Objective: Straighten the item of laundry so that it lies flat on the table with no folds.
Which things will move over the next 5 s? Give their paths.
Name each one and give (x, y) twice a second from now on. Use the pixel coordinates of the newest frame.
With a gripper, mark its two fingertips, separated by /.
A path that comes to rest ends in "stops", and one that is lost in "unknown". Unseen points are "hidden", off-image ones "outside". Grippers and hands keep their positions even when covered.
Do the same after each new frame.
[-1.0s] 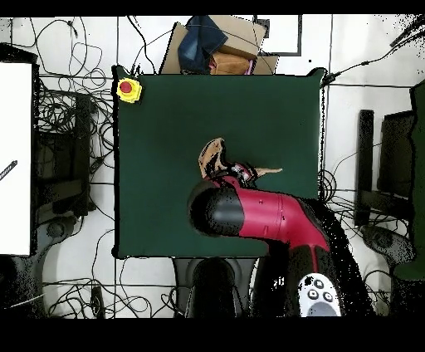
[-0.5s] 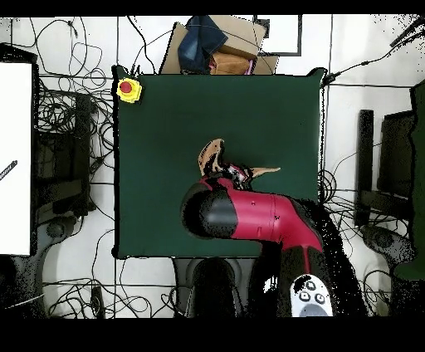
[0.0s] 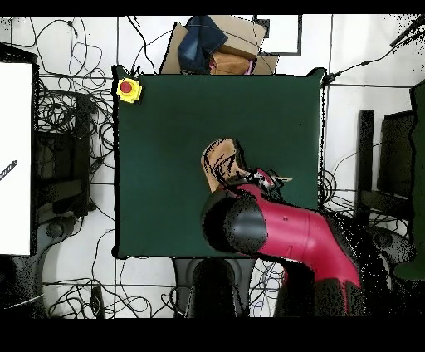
tan cloth: (231, 169) (252, 165) (243, 156) (252, 159) (262, 161) (270, 160) (269, 157) (255, 143) (247, 131) (258, 129) (260, 128)
gripper: (247, 176)/(247, 176) (263, 179)/(263, 179) (258, 168)/(258, 168) (262, 168)/(262, 168) (280, 172)/(280, 172) (288, 172)/(288, 172) (285, 167)/(285, 167) (272, 153)/(272, 153) (265, 138)/(265, 138) (281, 135)/(281, 135) (287, 133)/(287, 133)

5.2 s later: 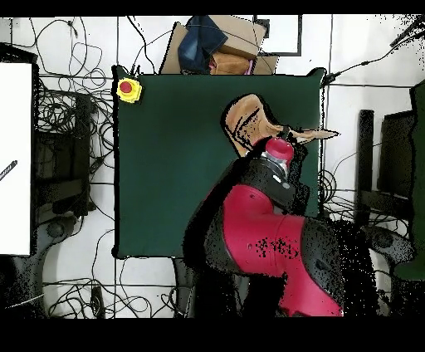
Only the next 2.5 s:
tan cloth: (259, 128) (257, 131) (250, 127) (257, 129) (264, 130) (267, 130)
gripper: (284, 133)/(284, 133) (273, 136)/(273, 136) (272, 131)/(272, 131) (276, 132)/(276, 132) (283, 135)/(283, 135) (289, 137)/(289, 137)

